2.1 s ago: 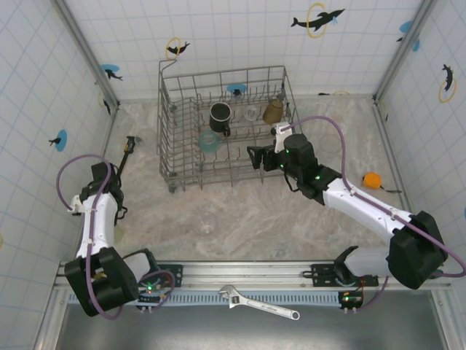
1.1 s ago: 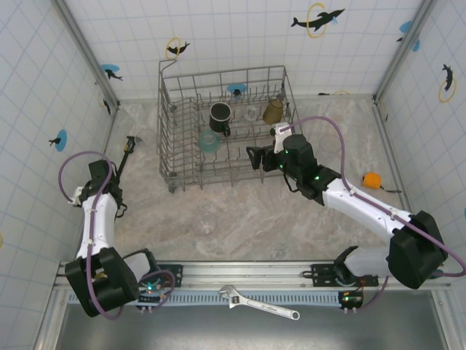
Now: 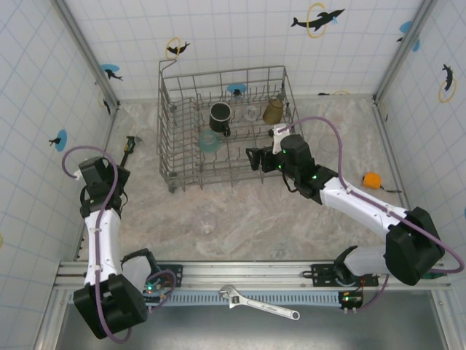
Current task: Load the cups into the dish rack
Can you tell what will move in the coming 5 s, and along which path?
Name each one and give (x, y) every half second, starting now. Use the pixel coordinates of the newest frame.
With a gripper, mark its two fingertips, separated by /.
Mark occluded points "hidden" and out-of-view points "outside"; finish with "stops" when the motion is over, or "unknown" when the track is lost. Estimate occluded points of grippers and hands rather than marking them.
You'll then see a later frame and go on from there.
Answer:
pale green cup: hidden (119, 149) (121, 137) (139, 125) (167, 117) (196, 111) (220, 114) (236, 116) (244, 117) (248, 119) (248, 119)
robot's left gripper: (118, 171)/(118, 171) (122, 151)/(122, 151) (123, 138)/(123, 137) (135, 126)/(136, 126) (168, 114)/(168, 114) (195, 113)/(195, 113) (215, 115)/(216, 115) (234, 119)/(234, 119) (243, 120)/(243, 120) stops
robot's right gripper: (247, 150)/(272, 144) (247, 150)/(271, 145) (246, 153)/(269, 148) (244, 154)/(268, 148) (245, 153)/(267, 149) (243, 144)/(265, 142) (248, 129)/(266, 134) (251, 114)/(263, 124) (258, 106)/(263, 123) (257, 105)/(259, 120) (259, 103)/(259, 115)

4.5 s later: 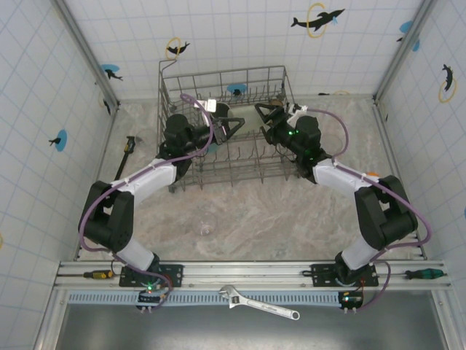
pale green cup: (248, 119) (248, 119) (248, 119) (246, 119) (243, 117) (242, 117) (244, 123) (244, 128) (243, 132) (243, 136) (242, 136)
robot's left gripper: (244, 121)/(244, 121) (245, 121)/(245, 121) (233, 118)/(244, 121) (192, 106)/(212, 106) (156, 116)/(180, 111) (142, 119)/(167, 112) (142, 122)/(167, 114) stops
robot's right gripper: (257, 105)/(259, 120) (259, 103)/(259, 115) (258, 104)/(259, 115) (257, 102)/(262, 112) (248, 100)/(261, 105) (240, 103)/(257, 104) (239, 106)/(257, 104) (237, 115)/(253, 111) (232, 124)/(248, 118) stops

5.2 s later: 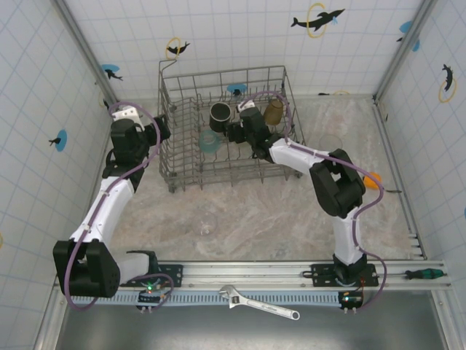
clear plastic tumbler: hidden hidden hidden (141, 152) (141, 152) (141, 152) (141, 152) (140, 153) (139, 154) (138, 153) (138, 141)
robot's left gripper: (141, 125)/(164, 116) (139, 126)/(162, 117) (129, 133)/(153, 121) (118, 149)/(137, 131) (117, 152)/(131, 133) (130, 155)/(141, 139) (134, 150)/(142, 137) (137, 152)/(142, 143) (138, 152)/(138, 151) (139, 158)/(139, 157) (137, 148)/(137, 147)
robot's right gripper: (229, 125)/(251, 120) (233, 119)/(258, 114) (249, 128)/(276, 124) (267, 141)/(294, 137) (274, 147)/(301, 144) (276, 150)/(303, 147) (279, 150)/(306, 148) (279, 151)/(306, 149) (276, 153)/(302, 151) (272, 153)/(299, 151) (267, 155)/(292, 152)

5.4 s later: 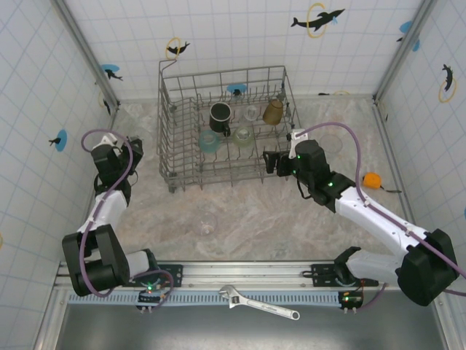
clear plastic tumbler: (141, 131) (141, 120) (155, 121) (177, 114) (191, 110) (206, 108) (217, 107) (221, 106) (221, 106) (223, 107) (224, 107)
robot's left gripper: (139, 141)/(139, 140) (135, 131)/(136, 131) (148, 130)/(148, 130) (169, 119)/(169, 119) (184, 114)/(184, 114) (198, 110)/(198, 110) (210, 113)/(210, 113) (212, 110)/(212, 110) (212, 111)/(213, 111) (213, 109)/(213, 109) (216, 110)/(216, 110)
robot's right gripper: (265, 153)/(290, 150) (265, 154)/(289, 152) (255, 148)/(279, 146) (246, 134)/(265, 135) (237, 120)/(251, 127) (229, 104)/(237, 115) (225, 97)/(228, 112) (230, 91)/(232, 105) stops

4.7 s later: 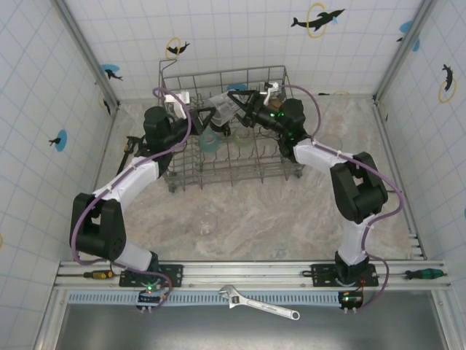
clear plastic tumbler: (224, 107) (225, 108) (219, 115) (204, 126) (198, 135) (192, 143) (187, 147) (176, 147) (174, 147) (176, 149) (177, 153)
robot's left gripper: (215, 110)/(215, 110) (213, 110)/(217, 110) (176, 105)/(196, 100) (142, 113)/(166, 104) (120, 127)/(141, 113) (114, 138)/(133, 122) (118, 138)/(137, 122) (121, 138)/(139, 122) stops
robot's right gripper: (229, 93)/(228, 105) (231, 93)/(231, 103) (227, 105)/(234, 112) (199, 117)/(212, 114) (193, 139)/(206, 132) (182, 148)/(193, 137) (180, 152)/(189, 139) (168, 152)/(175, 138) (165, 152)/(172, 139) (168, 158)/(175, 146) (168, 156)/(175, 145)

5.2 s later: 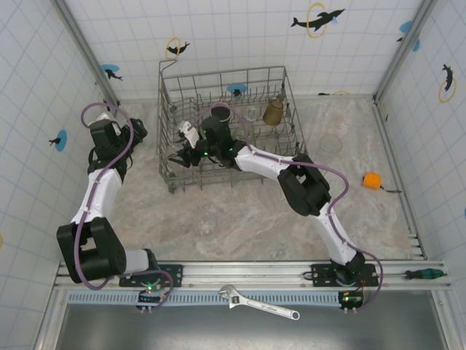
clear plastic tumbler: (178, 155) (182, 147) (215, 110) (229, 101) (230, 100) (229, 99) (229, 100) (230, 104) (231, 110) (220, 103) (209, 96)
robot's left gripper: (123, 137)/(140, 122) (124, 138)/(141, 122) (132, 126)/(150, 113) (166, 104)/(183, 95) (201, 107)/(213, 100) (216, 109)/(225, 102) (221, 106)/(224, 103) (225, 110)/(226, 109) (228, 113)/(228, 112) (227, 110)/(228, 110) (210, 105)/(216, 102)
robot's right gripper: (170, 157)/(177, 145) (173, 147)/(182, 138) (209, 96)/(222, 93) (233, 88)/(244, 90) (239, 78)/(245, 83) (237, 80)/(242, 86) (233, 86)/(237, 92) (237, 92)/(240, 98) (239, 101)/(241, 106) (240, 104)/(241, 108) (241, 105)/(242, 106)

